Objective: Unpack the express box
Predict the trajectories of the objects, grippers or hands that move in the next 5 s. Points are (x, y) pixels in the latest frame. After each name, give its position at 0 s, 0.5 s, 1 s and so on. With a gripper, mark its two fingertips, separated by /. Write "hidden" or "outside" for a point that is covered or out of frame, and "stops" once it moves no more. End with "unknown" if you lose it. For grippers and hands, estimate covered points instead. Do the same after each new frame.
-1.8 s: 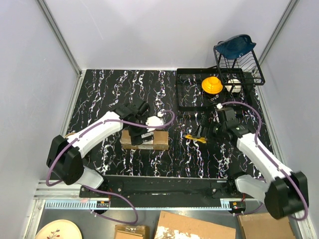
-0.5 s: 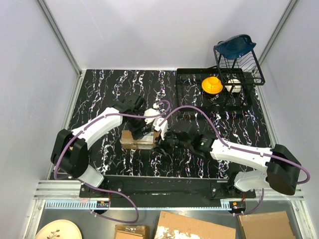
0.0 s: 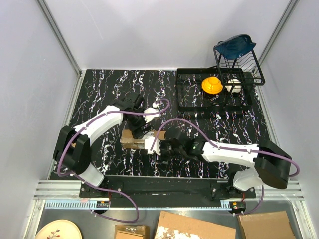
left gripper: (137, 138)/(148, 131) (137, 138)/(148, 131) (137, 138)/(148, 131) (136, 138)/(148, 131) (136, 138)/(148, 131) (134, 138)/(145, 131) (133, 139)/(143, 132) (131, 140)/(142, 133) (130, 142)/(141, 134) (129, 145)/(141, 137) (128, 154)/(142, 146)
right gripper: (160, 160)/(160, 148) (153, 160)/(153, 148) (151, 158)/(151, 148) (150, 157)/(150, 147) (149, 156)/(150, 146) (148, 155)/(149, 145) (148, 155)/(149, 144) (149, 155)/(151, 145) (150, 156)/(153, 145) (152, 153)/(156, 141) (158, 146)/(164, 127)

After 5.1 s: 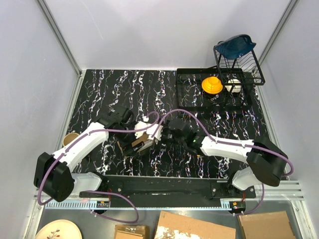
brown cardboard express box: (141, 140) (142, 135) (143, 133) (143, 130) (146, 126) (146, 131) (145, 138) stops
left gripper: (128, 155)/(142, 147) (131, 149)/(146, 141) (130, 143)/(146, 135) (130, 140)/(144, 133) (130, 130)/(141, 124) (133, 132)/(136, 130) (133, 137)/(135, 135) stops
right gripper: (159, 145)/(164, 125) (162, 150)/(169, 125) (164, 145)/(169, 128) (165, 144)/(170, 128) (165, 145)/(170, 128) (158, 148)/(163, 122) (151, 150)/(155, 125) (151, 155)/(154, 129) (152, 158)/(153, 132) stops

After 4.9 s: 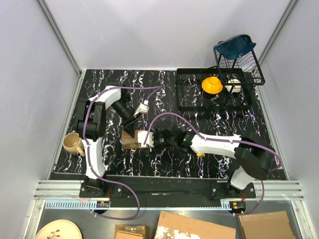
right gripper: (152, 156)/(153, 131) (151, 157)/(153, 132) (151, 158)/(152, 133) (151, 159)/(152, 138) (150, 160)/(151, 140) (150, 158)/(151, 141) (148, 155)/(149, 142) (148, 153)/(149, 142) (148, 154)/(149, 144) (147, 155)/(148, 146) (147, 155)/(148, 148)

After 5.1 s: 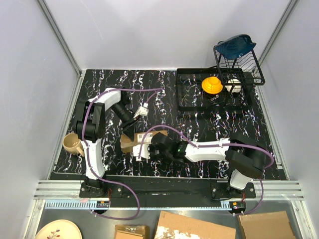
right gripper: (147, 155)/(148, 148) (147, 155)/(147, 148) (146, 154)/(146, 148) (145, 153)/(145, 147) (144, 153)/(145, 147) (143, 153)/(144, 147) (143, 153)/(144, 147) (143, 154)/(144, 148) (143, 155)/(144, 150) (145, 160)/(145, 156) (144, 158)/(144, 153)

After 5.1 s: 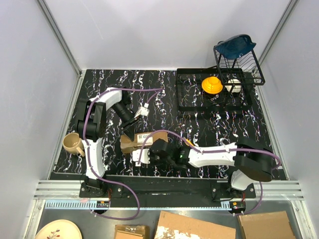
right gripper: (144, 157)/(144, 152) (141, 143)/(142, 138) (141, 146)/(141, 140) (140, 149)/(141, 142) (140, 151)/(141, 142) (140, 158)/(141, 140) (140, 159)/(140, 140) (138, 158)/(138, 139) (139, 157)/(139, 140) (141, 156)/(141, 141) (142, 155)/(142, 141)

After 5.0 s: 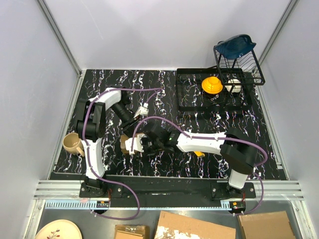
brown cardboard express box: (144, 142) (144, 142) (144, 141) (144, 141) (144, 141) (144, 141) (145, 142) (149, 144) stops
left gripper: (132, 141)/(135, 139) (132, 141)/(135, 139) (132, 141)/(135, 139) (132, 141)/(135, 139) (132, 141)/(135, 139) (132, 141)/(135, 139) (132, 140)/(135, 138) (130, 130)/(133, 128) (142, 138)/(145, 136) (144, 139)/(148, 136) (141, 141)/(147, 138)
right gripper: (143, 155)/(142, 141) (142, 155)/(141, 142) (140, 155)/(140, 142) (138, 154)/(138, 141) (138, 154)/(138, 140) (137, 157)/(137, 146) (136, 157)/(137, 146) (142, 156)/(143, 144) (144, 157)/(145, 144) stops

